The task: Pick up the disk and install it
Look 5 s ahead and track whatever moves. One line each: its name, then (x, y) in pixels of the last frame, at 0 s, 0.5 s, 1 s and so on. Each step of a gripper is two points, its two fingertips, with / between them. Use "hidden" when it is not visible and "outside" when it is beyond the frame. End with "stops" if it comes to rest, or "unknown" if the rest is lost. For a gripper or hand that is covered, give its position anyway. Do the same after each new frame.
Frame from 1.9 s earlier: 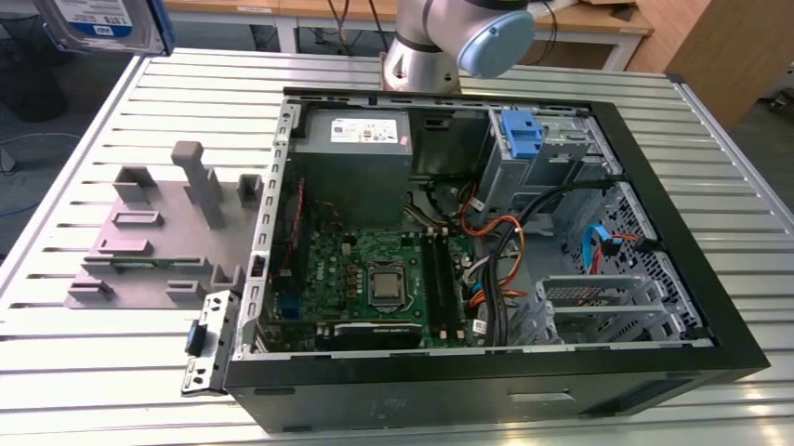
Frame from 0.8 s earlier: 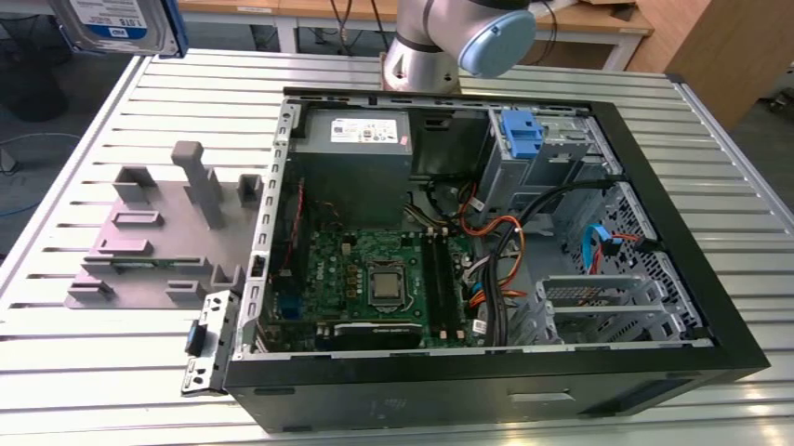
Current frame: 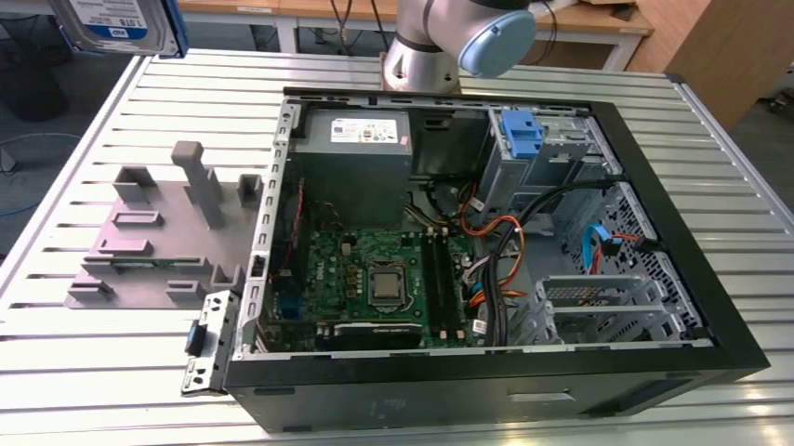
hard disk in blue caddy: (108, 2) (113, 2) (119, 2) (124, 2) (133, 3) (146, 3) (159, 3) (172, 3) (185, 4) (201, 4) (222, 4)

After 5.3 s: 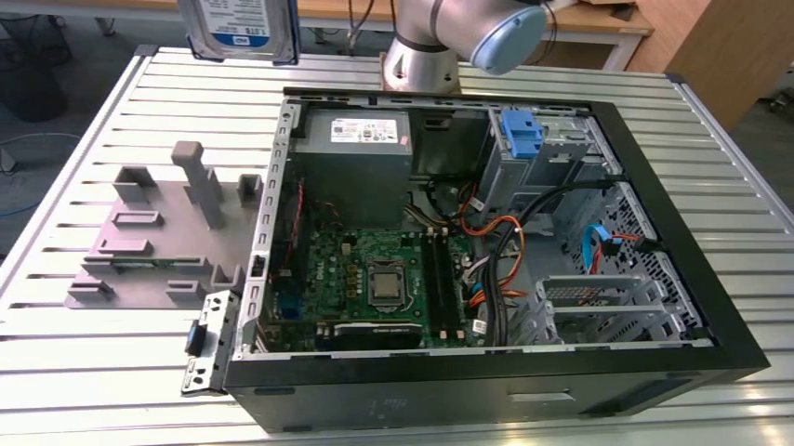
hard disk in blue caddy: (234, 4) (255, 4) (280, 5) (299, 5) (319, 6) (341, 6) (366, 6) (392, 7) (415, 8) (438, 9) (455, 10)

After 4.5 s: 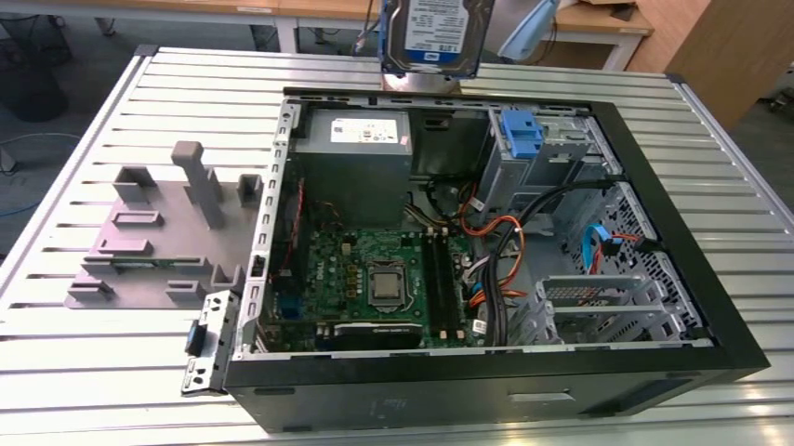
hard disk in blue caddy: (438, 9) (455, 10) (460, 11) (463, 11) (464, 16) (468, 22) (471, 30) (474, 37) (477, 44) (479, 51) (482, 57)

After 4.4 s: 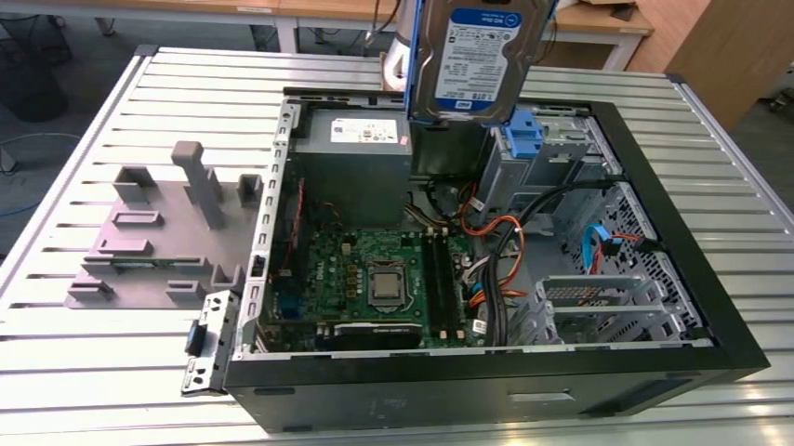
hard disk in blue caddy: (479, 50) (481, 55) (484, 61) (486, 67) (488, 73) (492, 84) (495, 95) (498, 105) (501, 118) (504, 131) (507, 144)
black two-finger gripper: outside outside outside outside (506, 31)/(502, 18) (510, 45)/(507, 31) (514, 57)/(510, 42) (518, 69)/(513, 52) (522, 84)/(517, 67) (526, 98)/(521, 81) (530, 113)/(525, 95)

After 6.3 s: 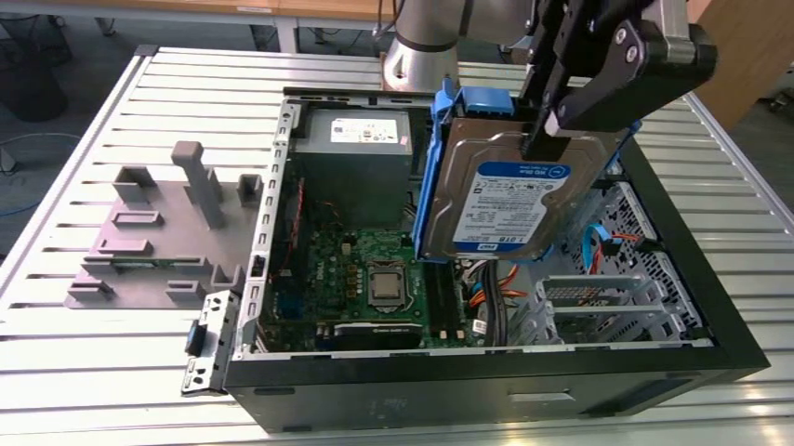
hard disk in blue caddy: (515, 183) (515, 183) (516, 184) (520, 185) (526, 186) (529, 191) (530, 194) (532, 197) (539, 202) (547, 209) (564, 214)
black two-finger gripper: (541, 159)/(535, 139) (541, 159)/(535, 139) (542, 159)/(536, 140) (546, 160)/(540, 140) (553, 161)/(547, 141) (555, 167)/(549, 147) (556, 171)/(550, 151) (558, 173)/(552, 153) (565, 181)/(559, 161) (574, 190)/(568, 170) (594, 195)/(587, 175)

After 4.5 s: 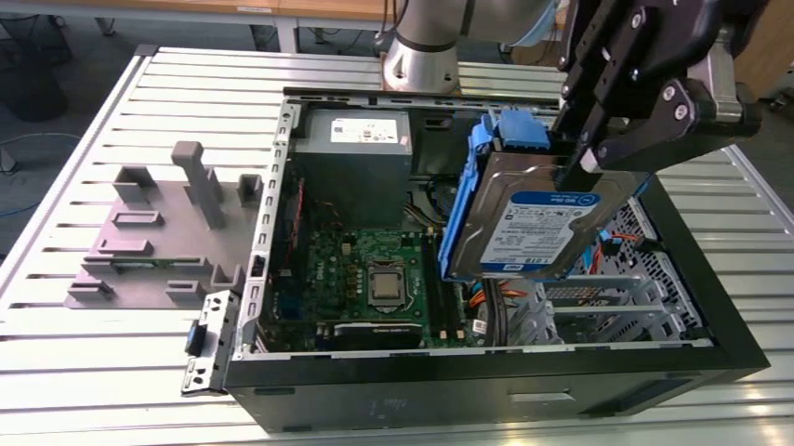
hard disk in blue caddy: (547, 209) (564, 214) (582, 218) (602, 220) (623, 222) (640, 222) (654, 224) (661, 229) (664, 233) stops
black two-finger gripper: (574, 190)/(568, 170) (594, 195)/(587, 175) (614, 199)/(606, 179) (636, 202)/(628, 182) (659, 204)/(650, 185) (678, 206)/(669, 186) (694, 209)/(685, 189) (702, 214)/(693, 194) (704, 219)/(695, 199) stops

